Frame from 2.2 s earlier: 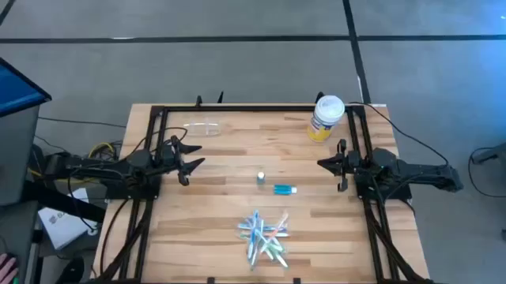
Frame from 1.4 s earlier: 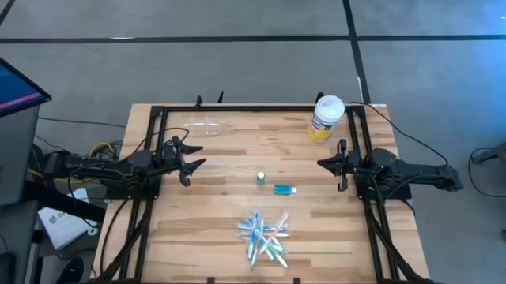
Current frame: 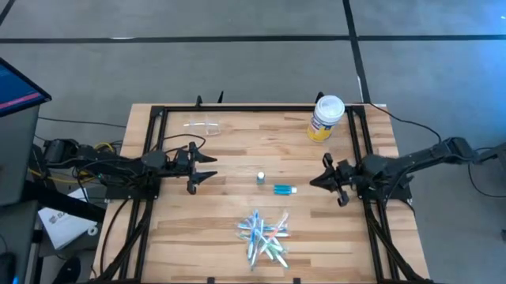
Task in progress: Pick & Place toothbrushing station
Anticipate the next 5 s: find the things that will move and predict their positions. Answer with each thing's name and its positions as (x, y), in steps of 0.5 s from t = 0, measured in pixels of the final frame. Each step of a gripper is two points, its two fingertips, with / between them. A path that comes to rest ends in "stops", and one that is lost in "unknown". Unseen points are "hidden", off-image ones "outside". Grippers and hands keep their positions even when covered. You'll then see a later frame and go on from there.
green toothbrush: (273, 250) (273, 250) (273, 250) (273, 250) (273, 250) (273, 250) (273, 250) (273, 250) (274, 250) (268, 245) (261, 240)
robot's right gripper: (310, 184)/(309, 183) (292, 210)/(292, 210) (278, 225)/(277, 221) (271, 236)/(268, 229) (266, 242)/(264, 233) (267, 241)/(265, 233) (267, 241)/(265, 234) (265, 243)/(264, 236) (264, 242)/(263, 239) (261, 242)/(261, 242) (250, 231)/(250, 231)

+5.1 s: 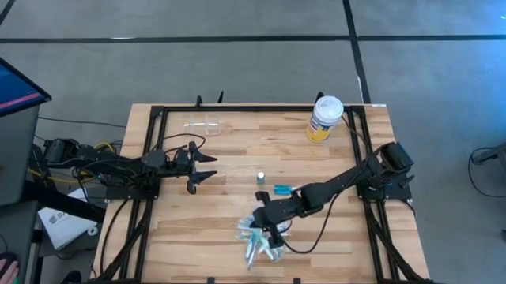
green toothbrush: (259, 239) (244, 208) (234, 182) (231, 171) (233, 171) (232, 170) (231, 170) (232, 168) (230, 163) (219, 146) (205, 132)
robot's left gripper: (217, 160)/(218, 172) (217, 159)/(217, 170) (217, 158)/(217, 169) (219, 158)/(219, 169) (233, 165)/(232, 176) (232, 164)/(231, 175) (232, 166)/(231, 169) (232, 165)/(232, 166) (232, 161)/(232, 161) (217, 139)/(217, 140) (197, 119)/(198, 119)
robot's right gripper: (249, 227)/(249, 227) (240, 202)/(240, 202) (231, 175)/(231, 175) (229, 166)/(229, 166) (230, 166)/(230, 166) (229, 165)/(229, 165) (229, 165)/(229, 165) (229, 165)/(229, 165) (235, 161)/(235, 156) (240, 163)/(240, 160) (241, 166)/(241, 162)

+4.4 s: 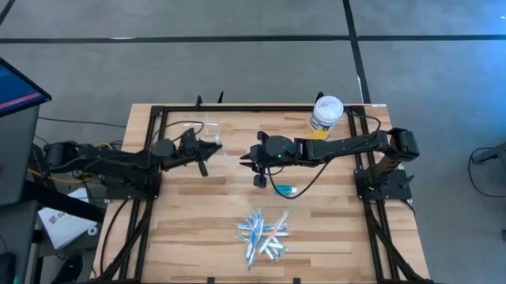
green toothbrush: (222, 149) (207, 135) (193, 121) (181, 109) (179, 109) (183, 111) (184, 113) (188, 113) stops
robot's left gripper: (221, 143)/(221, 144) (200, 122)/(200, 122) (187, 111)/(188, 111) (179, 106)/(179, 106) (178, 106)/(178, 106) (182, 109)/(183, 109) (182, 110)/(183, 111) (180, 111)/(185, 112) (178, 110)/(187, 112) (202, 122)/(207, 127) (217, 154)/(217, 160)

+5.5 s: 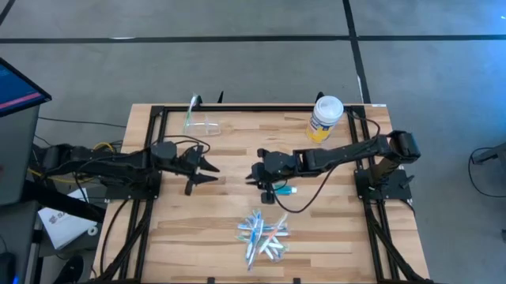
light blue toothbrush: (254, 235) (254, 235) (254, 235) (254, 235) (254, 235) (254, 234) (255, 233) (255, 234) (255, 234) (254, 233) (247, 218)
robot's right gripper: (246, 184)/(246, 180) (259, 206)/(258, 202) (260, 213)/(258, 210) (256, 208)/(255, 204) (259, 213)/(257, 207) (260, 215)/(256, 203) (261, 218)/(257, 208) (265, 218)/(261, 209) (267, 218)/(265, 214) (268, 215)/(268, 215) (262, 202)/(262, 202)

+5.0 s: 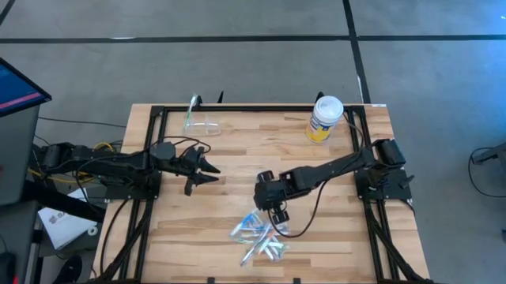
light blue toothbrush: (247, 218) (235, 199) (229, 189) (229, 189) (229, 189) (233, 190) (235, 192) (235, 191) (236, 188) (235, 181) (219, 160)
robot's left gripper: (220, 173)/(219, 179) (220, 173)/(219, 178) (222, 173)/(221, 178) (228, 177)/(227, 181) (231, 177)/(229, 181) (239, 185)/(238, 189) (241, 185)/(240, 188) (241, 184)/(241, 184) (241, 183)/(241, 183) (239, 175)/(239, 175) (222, 155)/(222, 155)
robot's right gripper: (262, 202)/(262, 202) (253, 182)/(253, 182) (247, 172)/(247, 172) (246, 172)/(246, 172) (246, 171)/(246, 171) (246, 172)/(246, 172) (246, 172)/(246, 172) (245, 172)/(245, 172) (248, 176)/(246, 171) (258, 175)/(257, 169) (266, 174)/(266, 168)

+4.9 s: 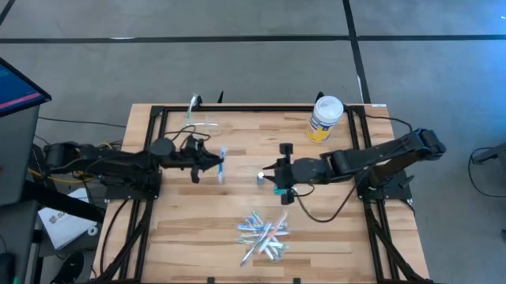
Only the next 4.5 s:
light blue toothbrush: (221, 165) (211, 140) (200, 121) (187, 110) (182, 107) (182, 107) (184, 109) (185, 110) stops
robot's left gripper: (224, 159)/(224, 159) (212, 136)/(212, 136) (200, 117)/(200, 118) (187, 107)/(188, 108) (178, 104)/(178, 104) (178, 103)/(179, 103) (181, 103)/(182, 103) (184, 108)/(184, 108) stops

